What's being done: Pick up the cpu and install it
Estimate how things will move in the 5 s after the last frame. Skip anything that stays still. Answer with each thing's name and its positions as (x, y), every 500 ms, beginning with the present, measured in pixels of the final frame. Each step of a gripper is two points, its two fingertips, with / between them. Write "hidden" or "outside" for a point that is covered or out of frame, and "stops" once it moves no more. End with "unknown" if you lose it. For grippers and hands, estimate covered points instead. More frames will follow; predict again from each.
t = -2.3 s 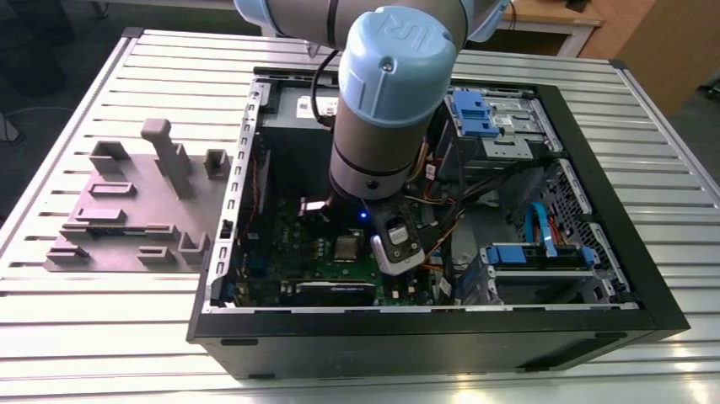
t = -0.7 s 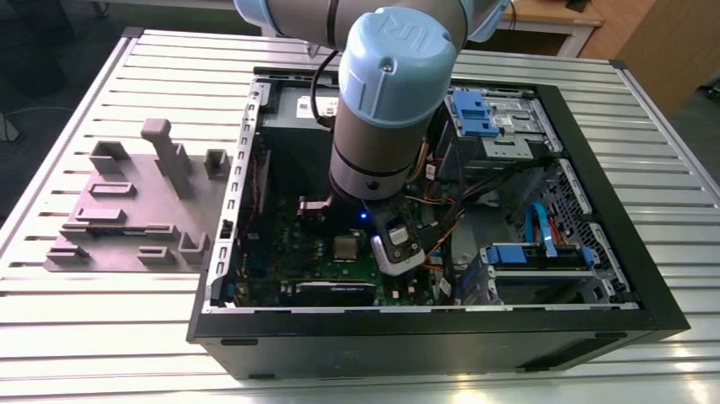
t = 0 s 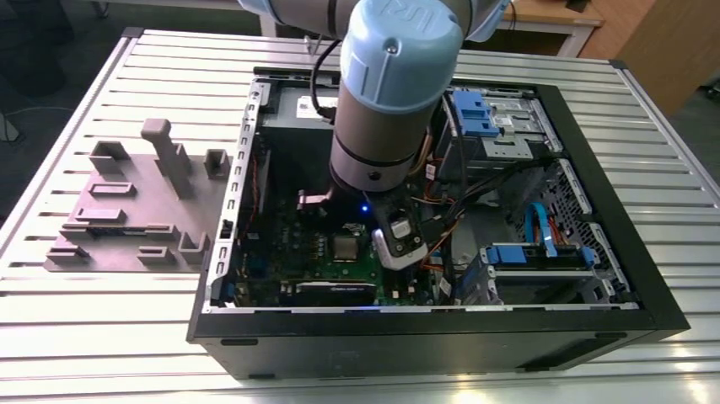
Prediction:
gripper: (371, 246)/(334, 244) (364, 245)/(341, 243) (356, 244)/(348, 244) (352, 244)/(352, 244) (352, 244)/(352, 244) (352, 244)/(352, 244) (352, 244)/(352, 244) (352, 239)/(352, 239) stops

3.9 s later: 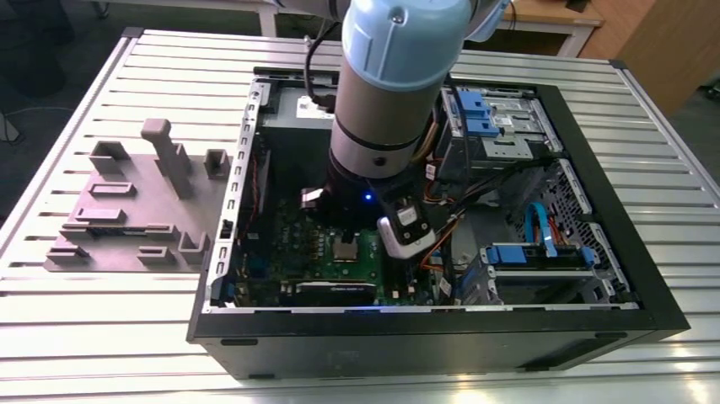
gripper: (352, 240)/(351, 240) (351, 241)/(350, 241) (353, 238)/(352, 238) (357, 229)/(356, 230) (361, 228)/(361, 228) (361, 228)/(361, 228) (366, 229)/(365, 229) (375, 225)/(374, 225) (375, 219)/(375, 219) stops

